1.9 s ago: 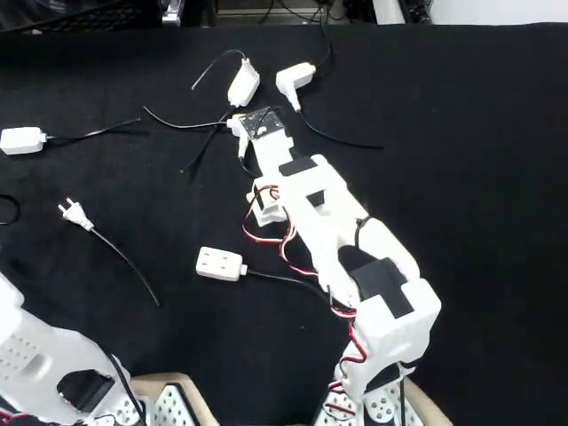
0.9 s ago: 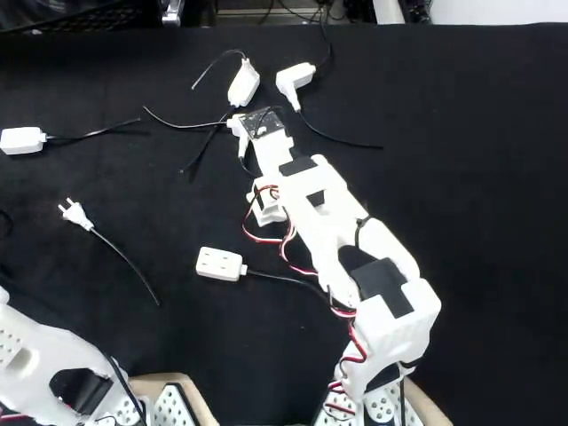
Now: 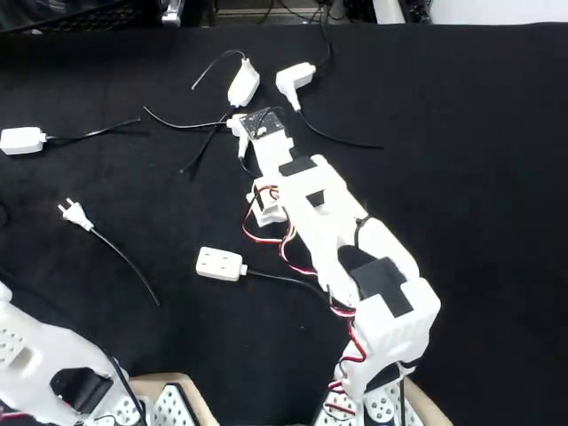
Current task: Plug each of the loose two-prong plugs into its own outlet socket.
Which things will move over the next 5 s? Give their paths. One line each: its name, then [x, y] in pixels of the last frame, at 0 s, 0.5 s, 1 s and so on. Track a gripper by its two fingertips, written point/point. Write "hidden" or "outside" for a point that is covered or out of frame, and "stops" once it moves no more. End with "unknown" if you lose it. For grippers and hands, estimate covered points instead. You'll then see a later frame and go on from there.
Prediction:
white two-prong plug with black cord: hidden hidden hidden [159, 252] [206, 250] [219, 247] [224, 246] [218, 229] [185, 222] [152, 223] [186, 233]
left gripper: outside outside [96, 209]/[80, 209] [177, 236]/[162, 230] [225, 239]/[212, 231] [238, 236]/[225, 227] [242, 234]/[228, 223] [228, 219]/[213, 211] [200, 207]/[182, 207] [160, 208]/[144, 213] [194, 224]/[179, 227]
right gripper: [277, 216]/[288, 211] [280, 213]/[291, 209] [295, 203]/[305, 200] [300, 197]/[311, 193] [293, 182]/[303, 179] [267, 196]/[277, 190] [263, 209]/[274, 203] [266, 213]/[277, 207] [300, 201]/[311, 196] [290, 216]/[301, 211] [290, 213]/[301, 209]

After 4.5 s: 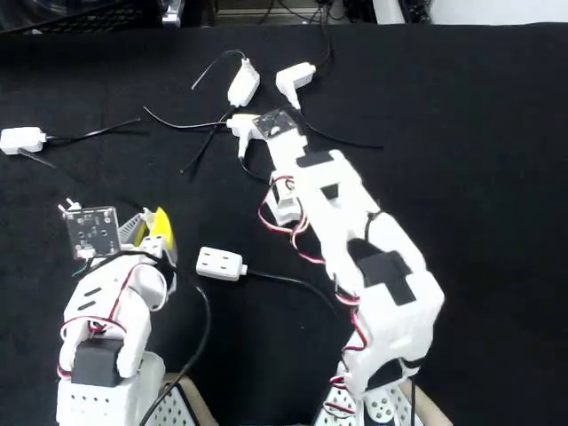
white two-prong plug with black cord: [152, 223] [186, 233] [193, 236] [199, 239] [199, 244] [205, 241] [205, 244] [200, 247] [201, 247] [185, 245] [158, 244]
left gripper: [160, 208]/[144, 213] [194, 224]/[179, 227] [201, 225]/[186, 227] [209, 227]/[193, 227] [209, 233]/[193, 233] [214, 231]/[199, 231] [215, 234]/[199, 234] [209, 238]/[193, 238] [210, 239]/[195, 239] [192, 237]/[178, 237] [164, 235]/[150, 238]
right gripper: [290, 216]/[301, 211] [290, 213]/[301, 209] [290, 213]/[301, 209] [290, 213]/[301, 209] [290, 213]/[301, 209] [290, 213]/[301, 209] [290, 213]/[301, 209] [290, 213]/[301, 209] [283, 217]/[294, 212] [263, 233]/[273, 227] [242, 254]/[252, 247]

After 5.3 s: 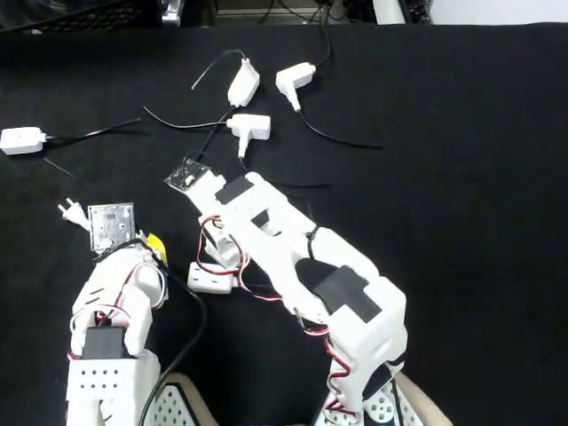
white two-prong plug with black cord: [146, 244] [183, 239] [197, 240] [195, 254] [194, 257] [190, 264] [189, 267] [187, 270] [189, 265] [181, 248] [159, 216]
left gripper: [151, 233]/[138, 238] [192, 229]/[177, 230] [206, 230]/[190, 231] [202, 246]/[188, 248] [201, 249]/[187, 251] [197, 257]/[183, 259] [195, 259]/[181, 262] [194, 261]/[180, 265] [196, 256]/[181, 260] [188, 237]/[174, 243] [163, 198]/[154, 209]
right gripper: [232, 265]/[241, 257] [275, 217]/[286, 212] [302, 203]/[313, 199] [302, 200]/[312, 196] stops

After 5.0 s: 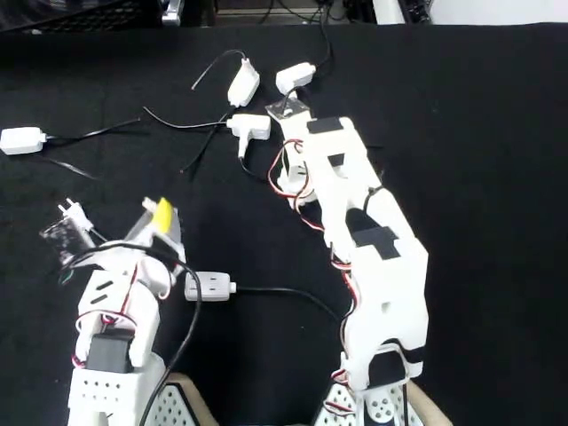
white two-prong plug with black cord: [159, 216] [186, 186] [218, 188] [235, 196] [249, 208] [257, 215] [263, 223] [253, 215] [238, 215] [198, 236] [158, 257]
left gripper: [163, 198]/[154, 209] [185, 169]/[184, 180] [217, 170]/[218, 182] [236, 179]/[235, 190] [253, 195]/[248, 204] [263, 207]/[255, 213] [271, 219]/[260, 219] [260, 210]/[249, 212] [244, 207]/[233, 212] [204, 228]/[193, 233] [164, 249]/[154, 255]
right gripper: [302, 198]/[312, 194] [292, 204]/[303, 200] [298, 214]/[309, 207] [303, 228]/[314, 221] [306, 219]/[317, 212] [308, 207]/[318, 200] [310, 207]/[320, 200] [314, 205]/[325, 198] [328, 204]/[339, 199] [288, 239]/[297, 231] [248, 274]/[255, 263]

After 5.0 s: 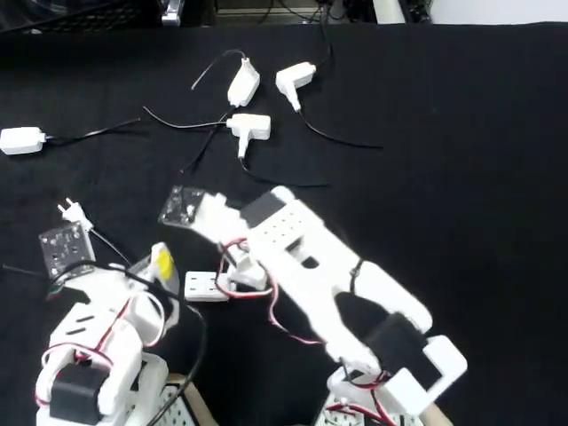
white two-prong plug with black cord: [158, 257] [109, 273] [60, 288] [61, 287] [62, 286] [68, 283] [70, 282] [89, 280] hidden hidden hidden
white outlet socket with black cord: [209, 286] [205, 286] [201, 286] [203, 265] [212, 240] [215, 237] [216, 235] stops
left gripper: [164, 249]/[154, 255] [115, 267]/[103, 270] [65, 284]/[53, 286] [66, 283]/[54, 284] [67, 283]/[55, 283] [73, 281]/[61, 281] [75, 280]/[63, 280] [96, 276]/[83, 276] [127, 262]/[115, 260] [154, 244]/[146, 237] [182, 225]/[177, 215]
right gripper: [248, 274]/[255, 263] [226, 284]/[233, 268] [205, 295]/[212, 274] [214, 275]/[221, 255] [236, 248]/[243, 228] [249, 241]/[260, 221] [263, 228]/[275, 212] [284, 212]/[295, 204] [301, 204]/[311, 200] [311, 202]/[321, 198] [320, 200]/[331, 197]

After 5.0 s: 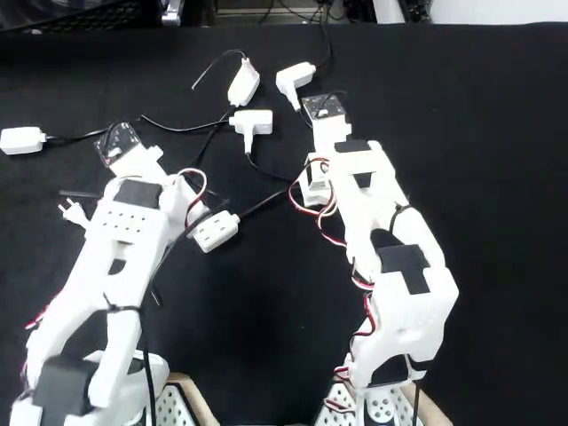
white two-prong plug with black cord: hidden hidden hidden hidden hidden hidden hidden [203, 226] [203, 222] [201, 215] [198, 209]
white outlet socket with black cord: [217, 231] [217, 231] [217, 231] [217, 231] [217, 231] [217, 232] [216, 232] [218, 230] [219, 227] [217, 220] [215, 213]
left gripper: [182, 225]/[177, 215] [194, 224]/[189, 213] [189, 225]/[184, 214] [182, 232]/[177, 221] [195, 231]/[192, 219] [195, 232]/[192, 220] [193, 235]/[195, 222] [192, 234]/[201, 221] [180, 223]/[188, 215] [146, 201]/[148, 205] [112, 180]/[108, 196]

